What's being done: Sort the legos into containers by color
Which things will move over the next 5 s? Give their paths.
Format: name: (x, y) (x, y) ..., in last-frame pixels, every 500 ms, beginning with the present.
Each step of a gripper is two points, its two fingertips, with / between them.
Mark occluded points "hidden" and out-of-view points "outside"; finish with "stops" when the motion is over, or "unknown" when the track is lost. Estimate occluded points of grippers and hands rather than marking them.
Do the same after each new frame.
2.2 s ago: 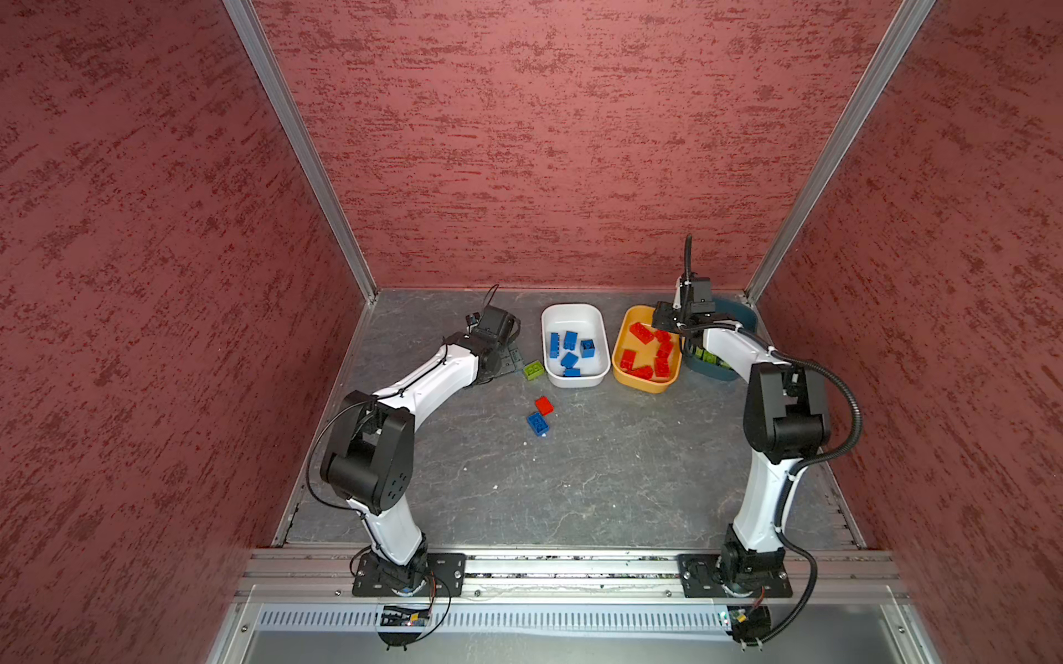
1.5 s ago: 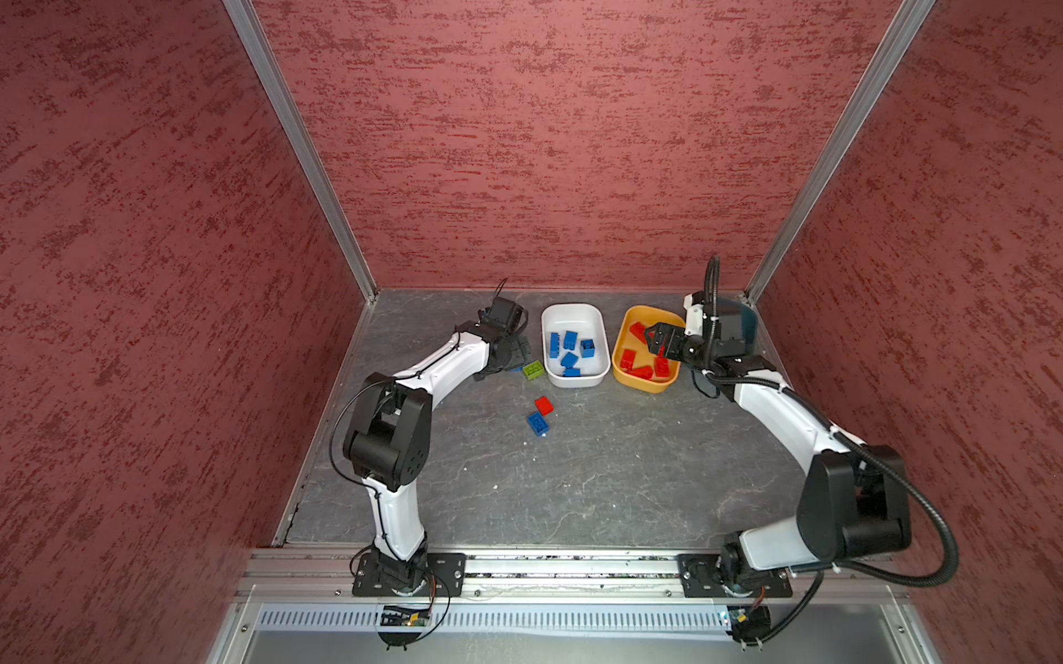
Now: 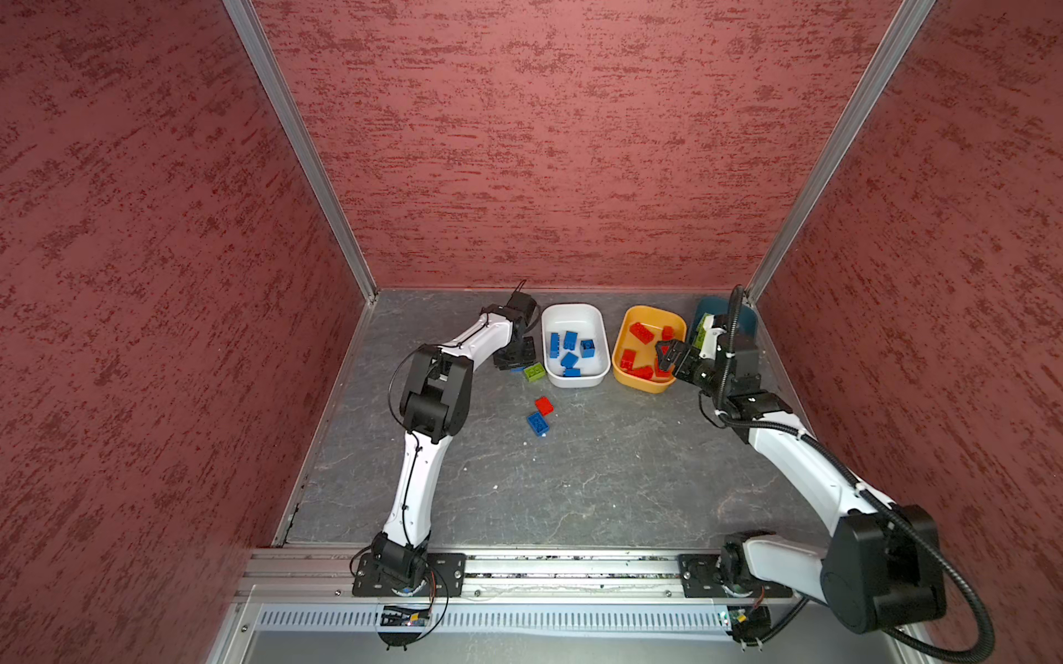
blue lego brick: (518, 365) hidden hidden hidden (576, 353) hidden hidden hidden (576, 354) stops
green lego brick: (535, 372) (541, 393) (549, 408) (553, 413) (553, 413) (553, 413) (553, 415) (557, 410) (580, 395) (674, 344) (715, 344)
red lego brick: (545, 405) (545, 410) (552, 426) (555, 432) stops
robot's left gripper: (512, 367)/(527, 365) (526, 385)/(541, 384) (550, 396)/(565, 396) (570, 334)/(585, 333) (540, 326)/(578, 325) (465, 369)/(503, 356) (462, 374)/(500, 359) (464, 374)/(501, 359) (483, 369)/(520, 356) (514, 361)/(551, 354) (510, 374)/(548, 366)
robot's right gripper: (657, 344)/(689, 358) (657, 346)/(689, 360) (654, 350)/(686, 364) (638, 359)/(671, 368) (585, 400)/(615, 390) (546, 413)/(564, 391) (548, 422)/(556, 404) (548, 424)/(553, 411) (565, 404)/(571, 393) (665, 350)/(677, 349) (723, 336)/(735, 339)

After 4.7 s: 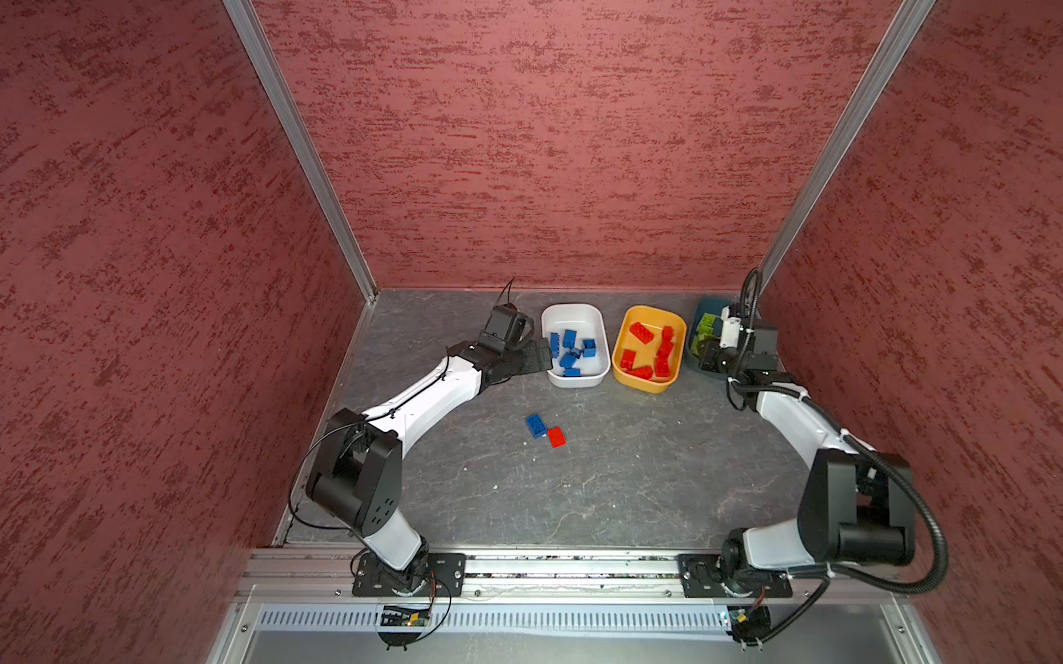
blue lego brick: (536, 425) (536, 425) (536, 425) (536, 425) (536, 425) (536, 425) (537, 425) (541, 419) (555, 387) (565, 364) (568, 360)
robot's left gripper: (514, 361)/(551, 355) (512, 389)/(549, 382) (511, 411)/(550, 404) (511, 412)/(550, 406) (513, 414)/(552, 408) (522, 420)/(556, 415) (526, 426)/(547, 421) (530, 424)/(543, 421) (539, 397)/(552, 394) (566, 345)/(578, 344) (560, 336)/(589, 337)
robot's right gripper: (698, 344)/(710, 347) (725, 331)/(737, 335) (720, 322)/(737, 328) (714, 315)/(742, 327) (698, 336)/(731, 354) (691, 365)/(720, 389) (707, 359)/(742, 381) (721, 365)/(761, 388) (709, 367)/(746, 387) (700, 370)/(737, 388) (699, 375)/(737, 392)

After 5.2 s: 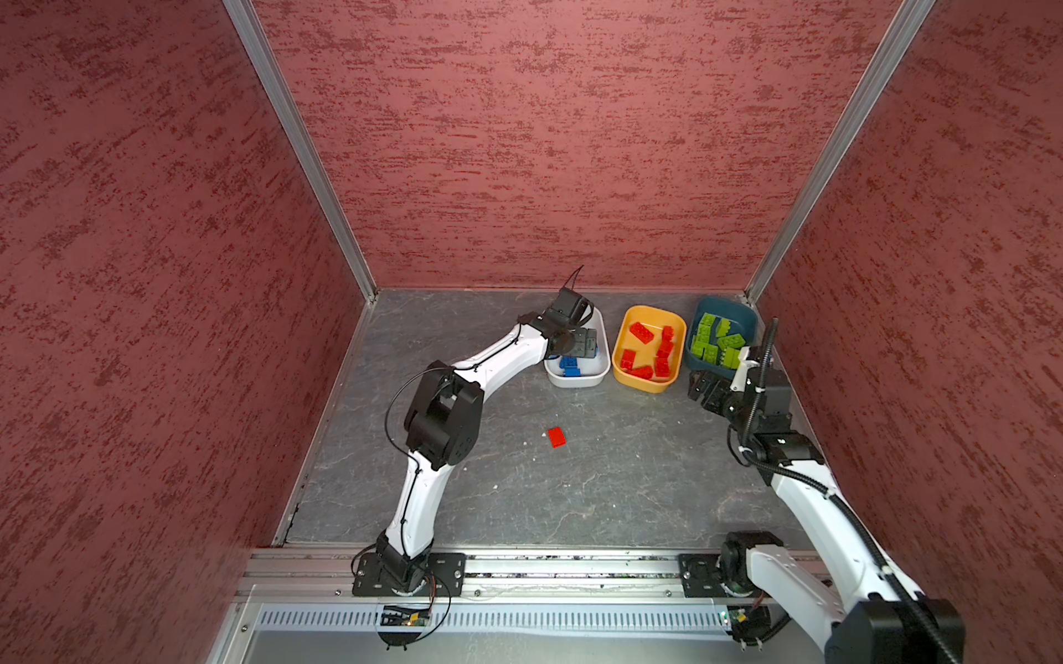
red lego brick: (556, 437) (556, 437) (556, 437) (556, 437) hidden hidden hidden hidden hidden hidden (636, 347)
robot's left gripper: (554, 342)/(591, 345) (546, 347)/(585, 350) (501, 365)/(542, 359) (447, 394)/(483, 372) (445, 406)/(477, 381) (450, 408)/(483, 383) (466, 398)/(501, 379) (500, 385)/(538, 375) (500, 381)/(538, 371) (489, 380)/(527, 369) (453, 372)/(491, 356)
robot's right gripper: (690, 373)/(727, 388) (654, 384)/(690, 393) (593, 388)/(629, 389) (538, 423)/(573, 413) (550, 439)/(567, 433) (551, 439)/(564, 435) (559, 441)/(571, 436) (607, 387)/(619, 388) (640, 345)/(652, 347) (634, 342)/(656, 344) (656, 328)/(696, 335)

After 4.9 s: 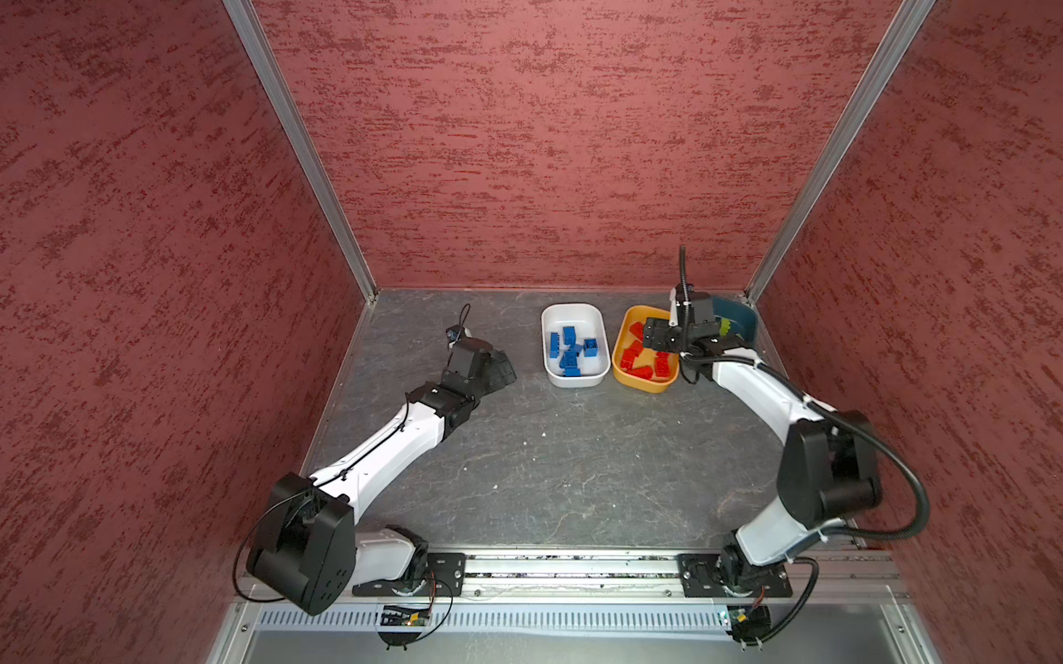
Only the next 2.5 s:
robot's left gripper: (469, 376)/(506, 361) (396, 377)/(435, 356) (390, 397)/(429, 382) (407, 380)/(445, 373) stops
robot's right gripper: (646, 329)/(679, 333) (713, 359)/(756, 378) (739, 386)/(780, 409) (718, 374)/(759, 388) (696, 370)/(736, 378) (696, 365)/(736, 372)

